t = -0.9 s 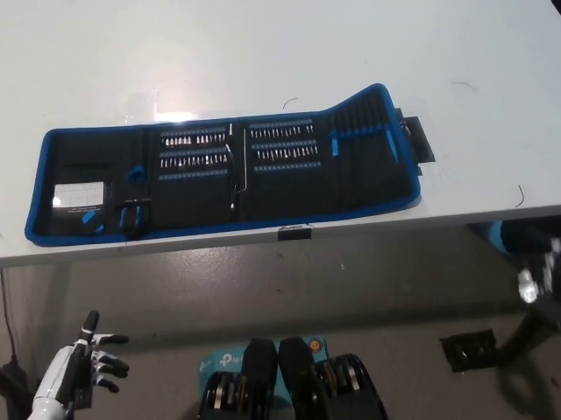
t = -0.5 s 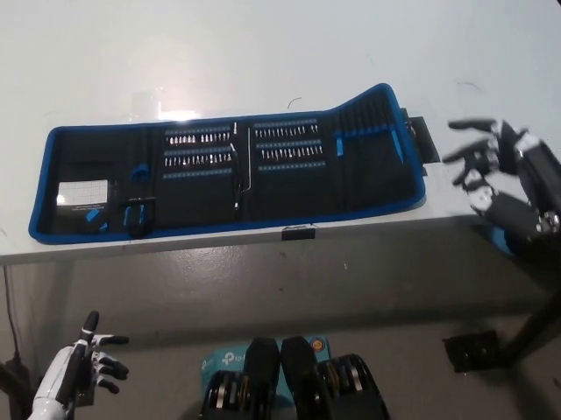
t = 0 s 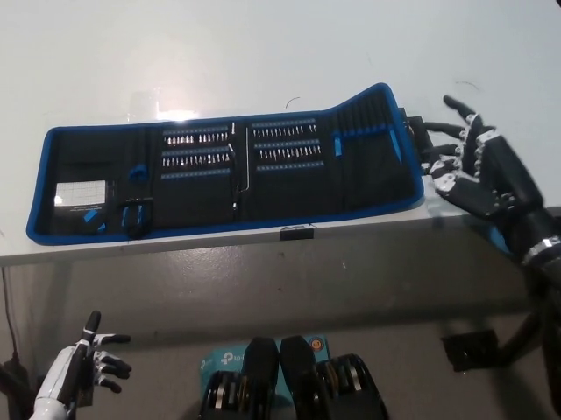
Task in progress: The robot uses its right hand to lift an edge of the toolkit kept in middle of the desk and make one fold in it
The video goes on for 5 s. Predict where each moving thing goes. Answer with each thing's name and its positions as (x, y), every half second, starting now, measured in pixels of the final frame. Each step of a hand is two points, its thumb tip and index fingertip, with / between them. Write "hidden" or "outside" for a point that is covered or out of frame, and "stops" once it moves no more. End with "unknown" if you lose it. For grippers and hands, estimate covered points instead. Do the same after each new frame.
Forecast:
black toolkit case with blue trim: (230, 172) (230, 172) (230, 172) (227, 172) (218, 171) (209, 172) (206, 175) (196, 171) (170, 174) (164, 186) (162, 186)
left robot hand: (96, 313)/(130, 339) (98, 312)/(132, 339) (97, 312)/(132, 337) (98, 313)/(133, 338) (99, 311)/(134, 337) (100, 308)/(136, 336) (101, 309)/(137, 336) (103, 308)/(138, 336) (110, 300)/(144, 328) (109, 289)/(144, 320) (109, 291)/(143, 321)
right robot hand: (436, 166)/(445, 99) (417, 167)/(435, 121) (424, 168)/(444, 132) (408, 178)/(430, 139) (378, 173)/(399, 135) (377, 177)/(398, 146) (374, 175)/(394, 156) (340, 151)/(357, 127) (261, 166)/(257, 138) (282, 212)/(271, 188) (283, 208)/(274, 171)

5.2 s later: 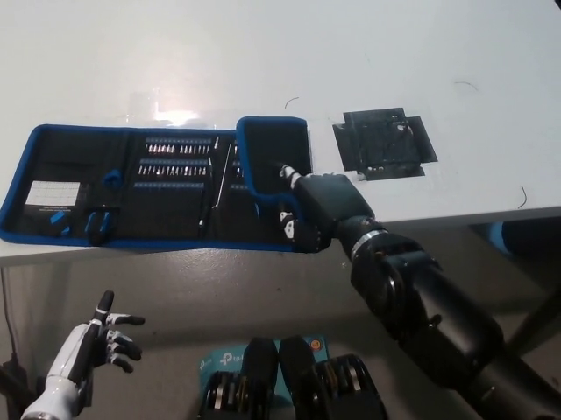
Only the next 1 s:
right robot hand: (283, 207)/(275, 165) (273, 200)/(286, 145) (376, 133)/(383, 55)

